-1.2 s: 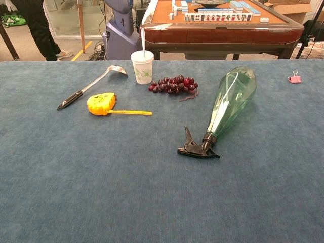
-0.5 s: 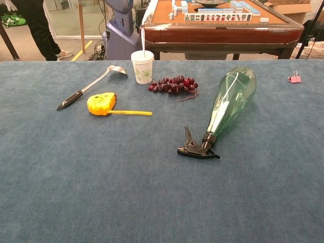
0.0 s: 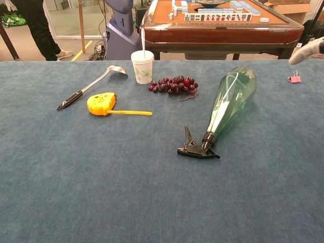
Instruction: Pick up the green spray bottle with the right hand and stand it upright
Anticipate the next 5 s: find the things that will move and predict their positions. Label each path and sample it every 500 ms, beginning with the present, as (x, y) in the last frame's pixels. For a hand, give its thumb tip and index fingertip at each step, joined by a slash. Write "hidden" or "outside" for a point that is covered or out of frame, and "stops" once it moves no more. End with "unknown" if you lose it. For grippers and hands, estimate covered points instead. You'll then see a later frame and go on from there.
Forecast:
green spray bottle: (226, 108) (226, 108) (226, 108) (227, 108) (223, 103) (216, 86) (212, 70) (214, 73) (213, 79) stops
five-fingered robot hand: (323, 102)/(290, 62) (270, 115)/(226, 87) (242, 128)/(205, 109) (233, 129)/(207, 117) (225, 122)/(206, 112) (216, 95)/(205, 81) (211, 62)/(211, 44) (222, 50)/(220, 36) (219, 63)/(212, 47) (223, 75)/(207, 54) (228, 84)/(227, 52)

